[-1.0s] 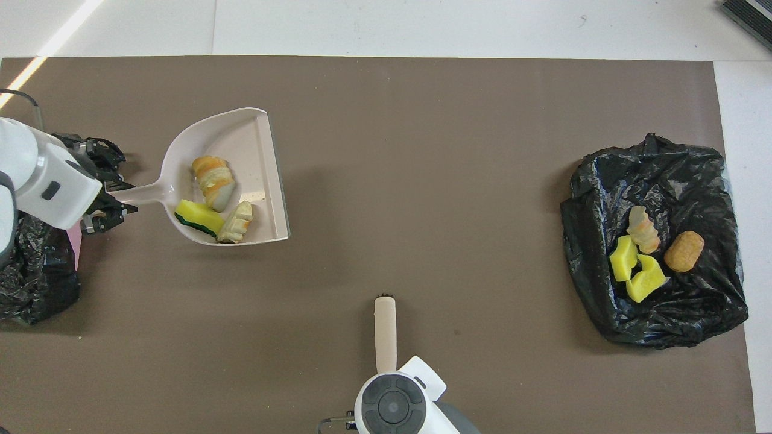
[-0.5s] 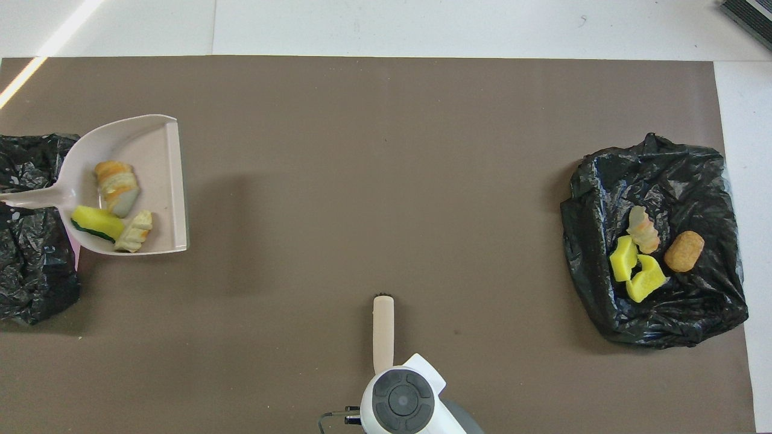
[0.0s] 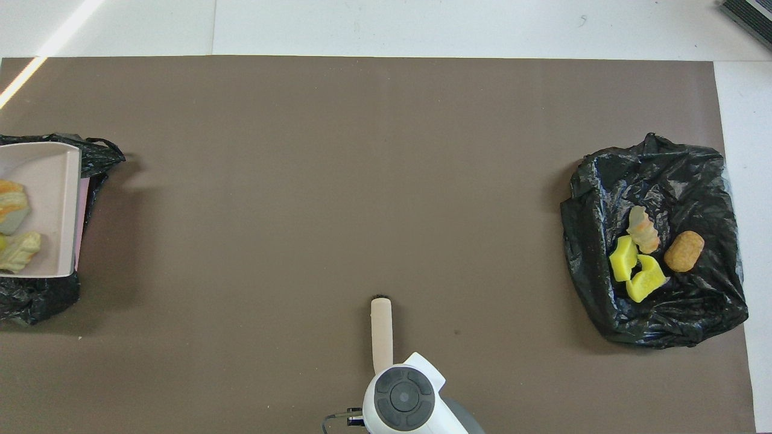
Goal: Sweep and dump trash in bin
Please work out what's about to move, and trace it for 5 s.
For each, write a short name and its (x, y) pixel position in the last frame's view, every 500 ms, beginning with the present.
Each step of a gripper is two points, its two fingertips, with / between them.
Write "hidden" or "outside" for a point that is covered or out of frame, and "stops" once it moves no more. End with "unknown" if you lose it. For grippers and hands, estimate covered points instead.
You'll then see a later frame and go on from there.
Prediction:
beige dustpan: (17, 211) (3, 200) hidden hidden (4, 210) (67, 196) (149, 179) (230, 179) (313, 183) (363, 184) (375, 188)
yellow-green sponge: (0, 245) hidden hidden (6, 213) hidden hidden hidden hidden (6, 213) stops
pale bread piece: (19, 251) hidden (2, 250) (31, 227) (31, 227) (31, 227) hidden hidden hidden (31, 227) (31, 227)
robot's left gripper: outside outside outside outside outside outside (106, 252)/(87, 244) (202, 251)/(183, 247) (305, 246)/(288, 243) (361, 244)/(345, 242) (381, 234)/(355, 233)
robot's right gripper: (393, 419)/(376, 419) (401, 403)/(363, 404) (492, 341)/(439, 336) (605, 272)/(543, 258) (676, 230)/(607, 216) (694, 214)/(624, 200) (701, 214)/(632, 201) stops

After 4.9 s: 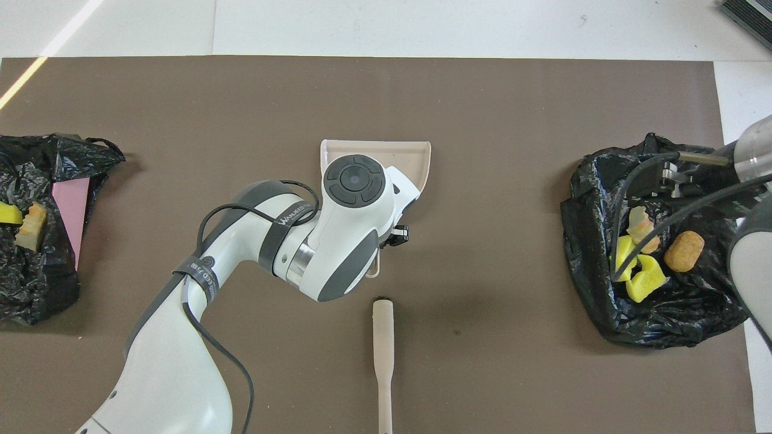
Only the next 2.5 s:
robot's left gripper: (380, 240)/(361, 240) (348, 189)/(300, 196) (249, 148)/(198, 155) (172, 164)/(117, 163) (138, 192)/(78, 188) (126, 205)/(62, 201)

